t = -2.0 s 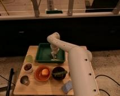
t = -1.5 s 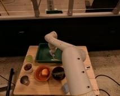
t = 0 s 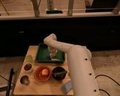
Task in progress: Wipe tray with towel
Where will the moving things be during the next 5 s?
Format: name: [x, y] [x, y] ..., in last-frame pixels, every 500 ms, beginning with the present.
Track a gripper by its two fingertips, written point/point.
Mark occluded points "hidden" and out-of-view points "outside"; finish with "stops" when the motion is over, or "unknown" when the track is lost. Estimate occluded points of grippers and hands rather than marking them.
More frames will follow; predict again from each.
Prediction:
small grey-blue towel: [52, 56] [51, 56] [49, 56] [48, 56] [50, 57] [54, 55] [52, 54] [49, 55] [48, 56] [52, 55] [54, 53]
robot's right gripper: [53, 57]/[53, 56] [54, 54]/[54, 53] [50, 54]/[50, 54] [48, 56]/[48, 56] [52, 57]/[51, 56] [56, 55]/[55, 54] [54, 53]/[54, 53] [49, 55]/[48, 54] [50, 56]/[49, 56] [55, 55]/[54, 54] [55, 53]/[54, 53]

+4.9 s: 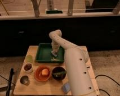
small grey-blue towel: [54, 53] [52, 53] [51, 53] stops
robot's right gripper: [55, 53]/[55, 53] [53, 53]/[53, 52] [52, 53]/[52, 53] stops

